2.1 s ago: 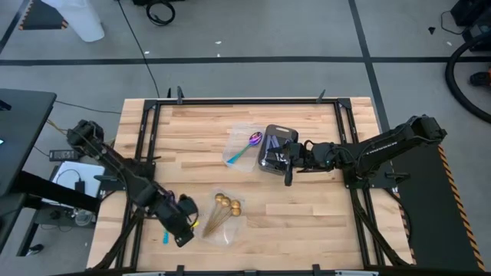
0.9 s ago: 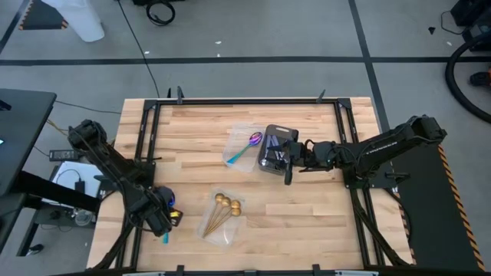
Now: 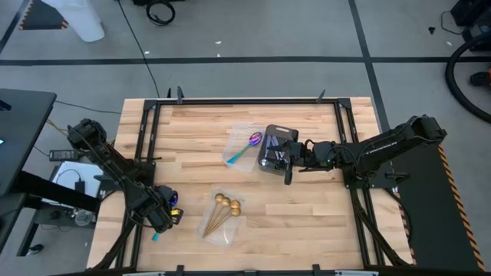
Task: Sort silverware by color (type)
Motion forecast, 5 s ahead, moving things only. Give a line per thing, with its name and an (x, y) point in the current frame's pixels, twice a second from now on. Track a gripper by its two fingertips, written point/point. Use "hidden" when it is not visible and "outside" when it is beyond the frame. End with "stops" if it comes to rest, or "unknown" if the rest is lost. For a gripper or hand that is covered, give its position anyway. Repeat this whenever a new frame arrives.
iridescent spoon: (166, 215) (175, 208) (187, 194) (199, 181) (212, 168) (225, 154) (232, 143) (239, 143) (241, 145) stops
robot's left gripper: (168, 212)/(168, 212) (177, 208)/(177, 208) (187, 204)/(188, 204) (196, 181)/(196, 181) (215, 166)/(215, 166) (231, 148)/(231, 149) (237, 134)/(238, 135) (245, 137)/(245, 137) (244, 142)/(244, 142) (243, 146)/(243, 147) (241, 148)/(242, 148)
robot's right gripper: (265, 158)/(267, 148) (265, 158)/(267, 148) (265, 158)/(267, 149) (266, 164)/(267, 155) (266, 169)/(267, 159) stops

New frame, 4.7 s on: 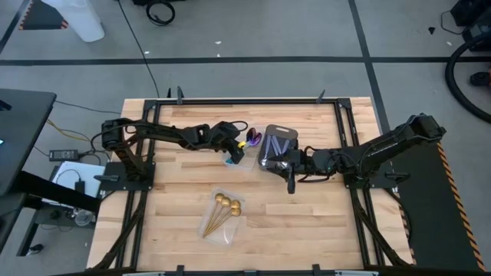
robot's left gripper: (243, 146)/(243, 147) (241, 149)/(241, 149) (240, 146)/(242, 150) (229, 139)/(232, 145) (205, 142)/(206, 148) (191, 139)/(192, 146) (188, 142)/(189, 149) (192, 150)/(193, 155) stops
robot's right gripper: (267, 169)/(268, 159) (267, 169)/(269, 159) (267, 169)/(269, 159) (269, 169)/(270, 159) (288, 153)/(289, 146) (313, 137)/(313, 131) (314, 138)/(315, 133) stops

